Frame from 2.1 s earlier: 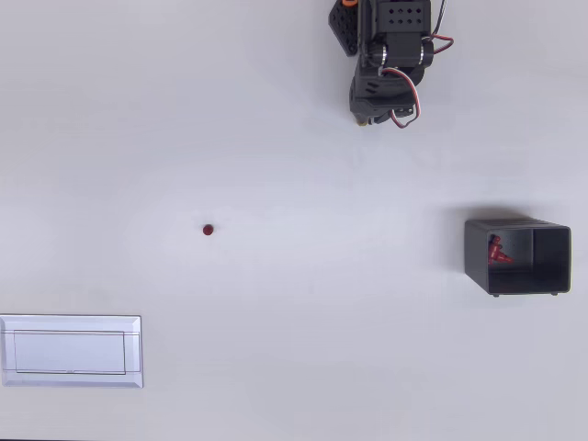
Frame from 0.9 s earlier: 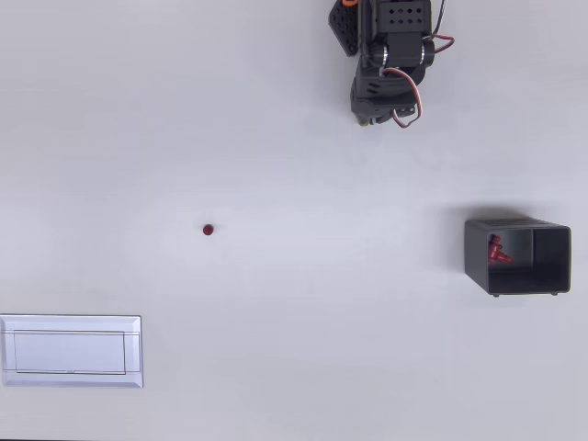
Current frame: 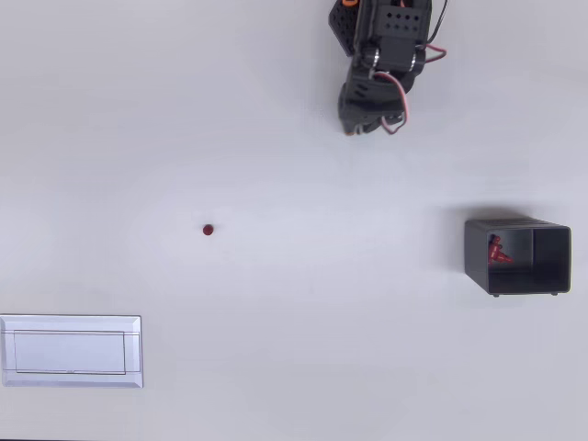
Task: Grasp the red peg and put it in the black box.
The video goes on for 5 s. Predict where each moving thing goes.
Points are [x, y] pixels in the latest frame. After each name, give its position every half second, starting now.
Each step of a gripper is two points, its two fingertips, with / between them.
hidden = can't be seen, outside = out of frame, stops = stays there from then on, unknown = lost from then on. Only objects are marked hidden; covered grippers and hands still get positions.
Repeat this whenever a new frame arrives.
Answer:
red peg: [208, 230] [208, 230] [208, 230] [208, 230] [208, 230] [208, 230] [208, 230] [208, 230] [210, 231] [220, 230] [234, 228]
black robot gripper: [349, 135]/[357, 134] [294, 157]/[314, 166] [267, 173]/[289, 188] [247, 188]/[268, 205] [231, 199]/[251, 216] [214, 210]/[233, 228] [206, 222]/[224, 239] [201, 228]/[219, 243] [203, 230]/[217, 242] [214, 229]/[226, 239] [227, 227]/[239, 236]

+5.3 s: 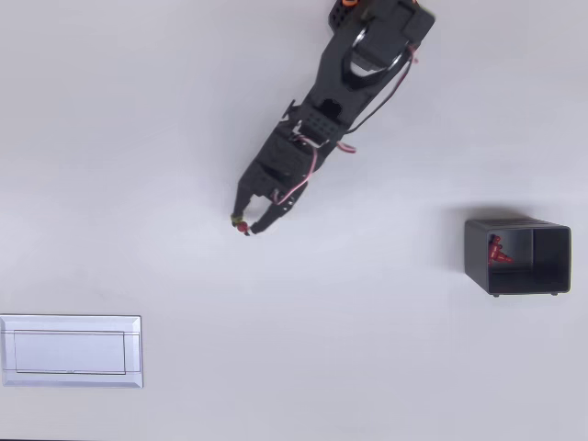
red peg: [243, 227] [334, 239] [424, 251] [515, 263] hidden hidden hidden [502, 243] stops
black robot gripper: [235, 225]/[247, 234] [326, 240]/[340, 242] [416, 254]/[433, 250] [507, 269]/[526, 258] [518, 273]/[540, 259] [529, 276]/[555, 260] [509, 280]/[533, 267] [470, 283]/[486, 277] [404, 198]/[415, 195] [363, 140]/[371, 138] [362, 127]/[370, 125]

